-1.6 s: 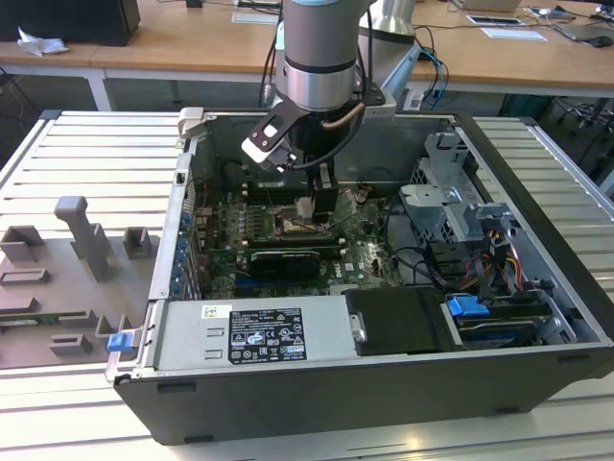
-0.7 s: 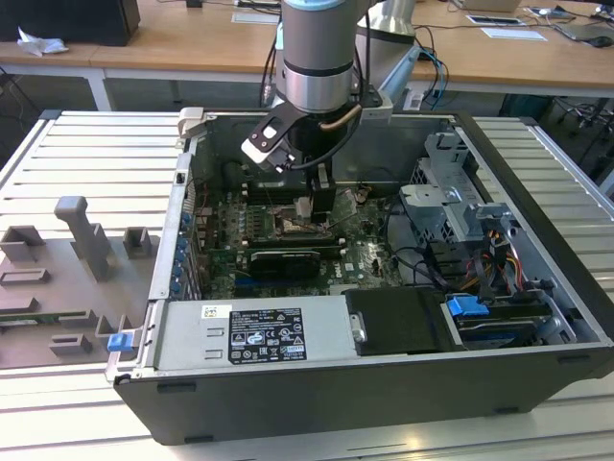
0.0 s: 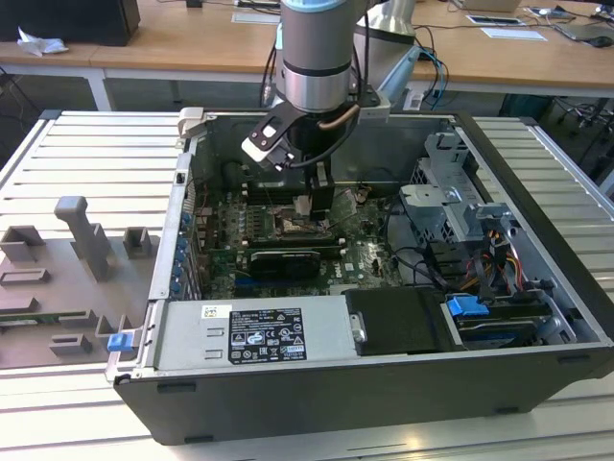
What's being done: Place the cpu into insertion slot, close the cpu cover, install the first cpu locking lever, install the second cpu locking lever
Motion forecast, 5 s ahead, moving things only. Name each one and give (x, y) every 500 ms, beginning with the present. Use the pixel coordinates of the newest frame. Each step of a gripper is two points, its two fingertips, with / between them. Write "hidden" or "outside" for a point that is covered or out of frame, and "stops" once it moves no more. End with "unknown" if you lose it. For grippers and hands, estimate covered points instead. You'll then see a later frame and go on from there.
silver square CPU: (309, 206) (307, 206) (305, 208) (303, 210) (302, 212) (301, 212) (301, 213) (301, 214) stops
gripper: (318, 221)/(314, 201) (317, 220)/(313, 200) (312, 223)/(309, 203) (309, 225)/(306, 205) (309, 227)/(306, 207) (308, 228)/(305, 208) (308, 228)/(305, 208) (308, 229)/(305, 210) (305, 231)/(302, 211) stops

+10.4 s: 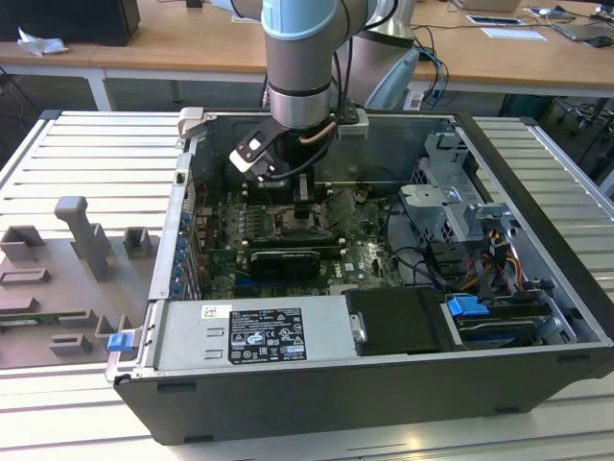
gripper: (303, 220)/(303, 218) (303, 219)/(303, 218) (303, 218)/(303, 218) (307, 218)/(307, 217) (307, 216)/(307, 216) (307, 212)/(307, 212) (309, 210)/(309, 210) (314, 209)/(314, 209) (315, 204)/(315, 204) stops

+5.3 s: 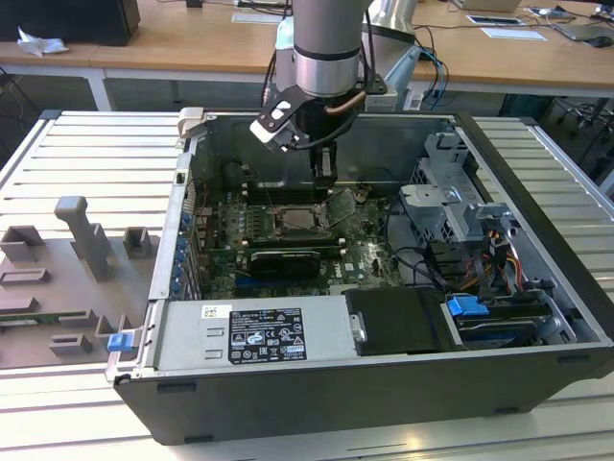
gripper: (320, 199)/(320, 199) (323, 199)/(323, 199) (326, 198)/(326, 198) (328, 198)/(328, 198) (331, 198)/(331, 198) (337, 198)/(337, 198) (346, 198)/(345, 197) (356, 198)/(356, 197) (362, 198)/(362, 198) (367, 199)/(367, 198) (367, 200)/(367, 200)

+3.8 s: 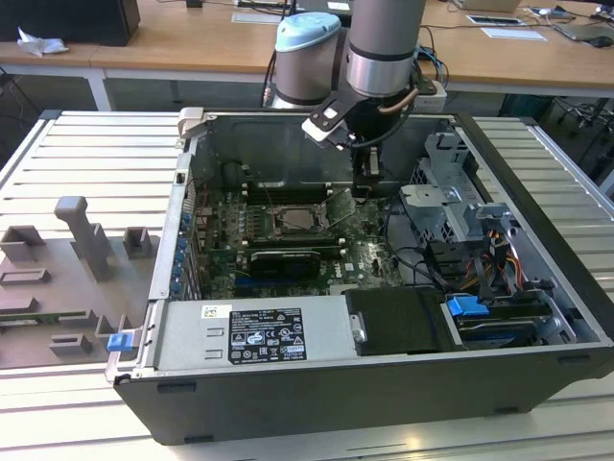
metal CPU socket cover: (339, 208) (339, 208) (339, 208) (339, 208) (339, 208) (335, 208) (330, 207) (325, 206) (319, 205) (312, 210) (304, 215)
gripper: (360, 198)/(360, 197) (366, 198)/(366, 198) (367, 199)/(367, 199) (367, 202)/(367, 202) (366, 204)/(366, 203) (361, 202)/(361, 201) (354, 201)/(354, 200) (345, 201)/(345, 201) (331, 202)/(331, 201) (325, 203)/(325, 202) (319, 205)/(319, 204)

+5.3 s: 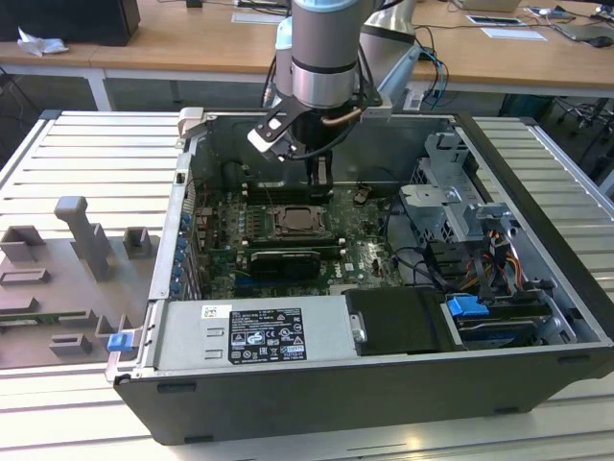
gripper: (316, 206)/(316, 206) (310, 209)/(310, 208) (307, 209)/(307, 209) (305, 209)/(305, 209) (304, 209)/(304, 209) (304, 208)/(304, 207) (305, 202)/(305, 202) (306, 196)/(305, 196) stops

